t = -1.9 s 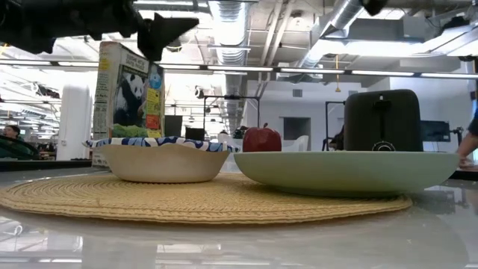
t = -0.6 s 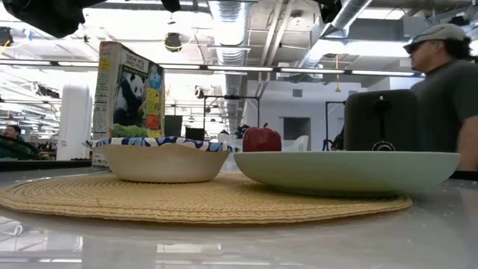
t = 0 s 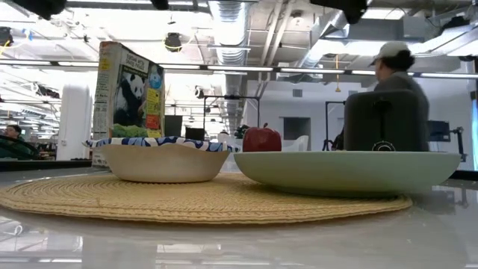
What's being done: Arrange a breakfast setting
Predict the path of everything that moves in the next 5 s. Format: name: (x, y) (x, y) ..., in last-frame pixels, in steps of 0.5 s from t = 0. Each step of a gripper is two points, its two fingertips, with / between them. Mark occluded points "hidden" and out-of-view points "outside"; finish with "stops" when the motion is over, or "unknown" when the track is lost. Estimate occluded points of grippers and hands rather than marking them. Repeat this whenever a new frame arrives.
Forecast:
spoon with lavender handle: hidden (153, 43) (90, 99) (72, 128) (55, 158) (47, 165) (40, 171) (37, 173) (37, 173) (39, 173) (45, 173)
robot's left gripper: outside (159, 14)/(159, 14) (119, 71)/(119, 71) (103, 115)/(103, 115) (97, 138)/(97, 138) (104, 140)/(104, 140) (103, 145)/(107, 141) (98, 144)/(101, 139) (65, 140)/(70, 136) (49, 162)/(55, 160) (65, 168)/(70, 166)
robot's right gripper: outside/(311, 1) (340, 3)/(327, 27) (335, 20)/(325, 42) (335, 21)/(325, 42) (335, 20)/(325, 42) (335, 20)/(326, 42) (335, 21)/(326, 43) (335, 21)/(326, 43) (338, 27)/(329, 48) stops

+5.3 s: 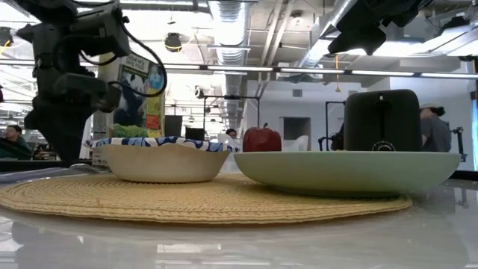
robot's left gripper: (67, 162)/(72, 159) (106, 117)/(106, 115) (132, 1)/(132, 1) (113, 11)/(113, 11) (111, 26)/(111, 26) (99, 43)/(99, 43) (102, 47)/(102, 47) stops
robot's right gripper: (339, 29)/(330, 49) (339, 29)/(330, 49) (337, 27)/(333, 33) (367, 21)/(364, 25) (391, 28)/(389, 30) (404, 45)/(402, 46) (401, 55)/(397, 58) stops

